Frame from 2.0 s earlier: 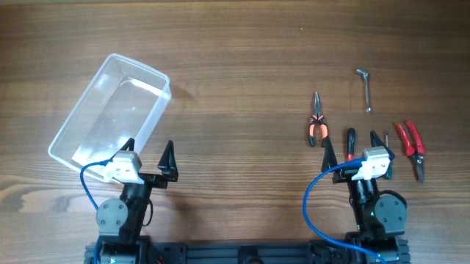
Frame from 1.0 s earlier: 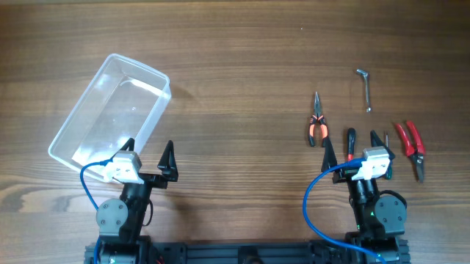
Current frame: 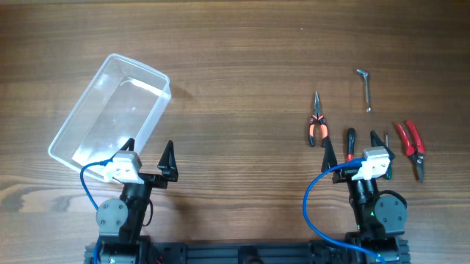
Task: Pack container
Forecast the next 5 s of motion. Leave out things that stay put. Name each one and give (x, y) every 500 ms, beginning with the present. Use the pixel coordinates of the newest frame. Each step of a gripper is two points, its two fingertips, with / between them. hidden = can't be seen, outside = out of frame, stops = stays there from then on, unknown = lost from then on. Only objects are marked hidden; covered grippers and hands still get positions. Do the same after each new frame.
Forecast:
clear plastic container: (112, 117) (112, 117) (112, 117) (112, 117) (112, 117) (112, 117) (115, 115) (123, 109) (126, 103) (122, 94) (170, 88)
robot's left gripper: (133, 139)/(170, 141) (133, 139)/(170, 141) (134, 141)/(169, 141) (101, 130)/(138, 112) (77, 161)/(103, 126) (68, 173)/(79, 136) (81, 175)/(95, 149) (91, 164)/(100, 152) (96, 155)/(97, 153) (86, 146)/(86, 146) (105, 109)/(105, 109)
robot's right gripper: (328, 137)/(369, 132) (328, 137)/(369, 132) (329, 136)/(368, 133) (321, 116)/(357, 113) (311, 99)/(345, 100) (309, 103)/(343, 105) (309, 103)/(343, 105) (311, 102)/(343, 104) (311, 102)/(344, 104) (311, 102)/(344, 104) (330, 92)/(368, 100)

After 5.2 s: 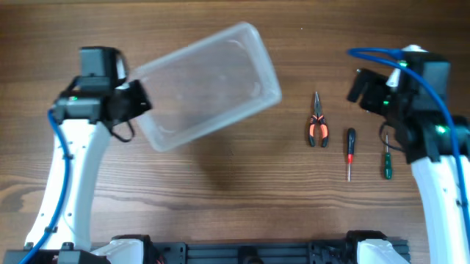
clear plastic container: (206, 87) (230, 102) stops
robot's left gripper: (142, 100)/(142, 100) (171, 108)/(171, 108) (176, 101)/(176, 101) (172, 98)/(182, 99) (161, 97)/(194, 100) (109, 82)/(149, 73) (94, 89)/(132, 73) (95, 89)/(132, 73) (95, 90)/(132, 74) stops
robot's right gripper: (361, 79)/(401, 94) (369, 86)/(410, 104) (369, 88)/(410, 106) (369, 88)/(409, 106) (369, 89)/(409, 107) (350, 110)/(392, 122) (323, 118)/(359, 121) (315, 120)/(348, 118) (313, 132)/(346, 132) (322, 130)/(355, 133) (322, 130)/(355, 131)

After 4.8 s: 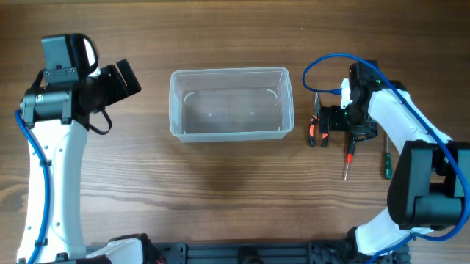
orange and black needle-nose pliers: (317, 122) (317, 122) (317, 122) (315, 111) (311, 92) (306, 73) (261, 87) (229, 111) (231, 118) stops
robot's right gripper: (322, 129)/(355, 132) (325, 125)/(358, 123) (320, 130)/(352, 124) (327, 129)/(339, 128) (332, 129)/(335, 129) (343, 70)/(347, 70) (259, 81)/(260, 77) (243, 109)/(243, 106) (239, 125)/(247, 102) (350, 74)/(396, 80) (348, 119)/(387, 134)

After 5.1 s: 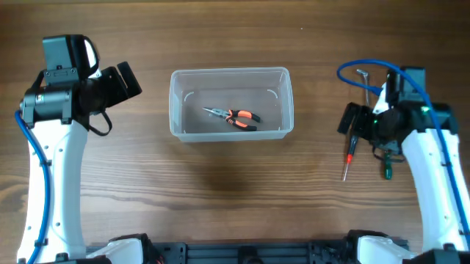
red and black screwdriver: (350, 154) (350, 154) (351, 154) (351, 154) (351, 154) hidden hidden (248, 127) (237, 135) stops
robot's left gripper: (96, 96)/(134, 79) (97, 97)/(134, 80) (97, 98)/(134, 82) (97, 98)/(134, 82) (97, 98)/(134, 82) (97, 98)/(134, 82) (88, 101)/(123, 81) (45, 116)/(73, 85) (47, 116)/(75, 85) stops
robot's right gripper: (342, 124)/(377, 139) (329, 133)/(361, 147) (334, 139)/(366, 148) (344, 143)/(361, 148) (349, 145)/(354, 146) (326, 71)/(330, 70) (254, 105)/(254, 100) (245, 119)/(246, 113) (235, 103)/(252, 76) (374, 45)/(413, 53) (353, 83)/(385, 85)

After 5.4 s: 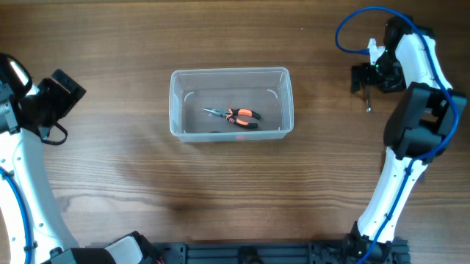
silver L-shaped socket wrench: (366, 89) (355, 78) (341, 69) (262, 95) (245, 100) stops
robot's right gripper: (353, 91)/(382, 91) (367, 91)/(368, 91) (336, 54)/(336, 54) (243, 98)/(243, 98) (255, 98)/(256, 96) (326, 40)/(372, 28) (386, 103)/(428, 123) (374, 144)/(409, 157) (369, 162)/(404, 171) (374, 161)/(405, 168) (376, 161)/(400, 167)

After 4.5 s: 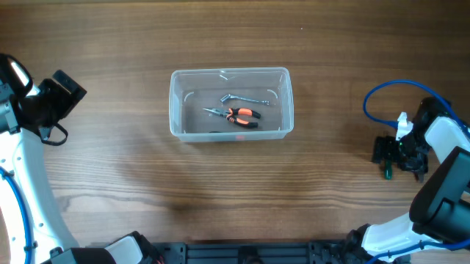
green screwdriver: (387, 157) (387, 157) (387, 157) (385, 143) (363, 92) hidden (238, 136) stops
robot's right gripper: (374, 161)/(405, 168) (376, 161)/(400, 167) (385, 159)/(390, 160) (385, 156)/(389, 157) (295, 66)/(299, 64) (246, 122)/(247, 119) (242, 126)/(260, 100) (404, 76)/(451, 76) (374, 133)/(409, 133) (378, 133)/(412, 134) (376, 139)/(405, 141)

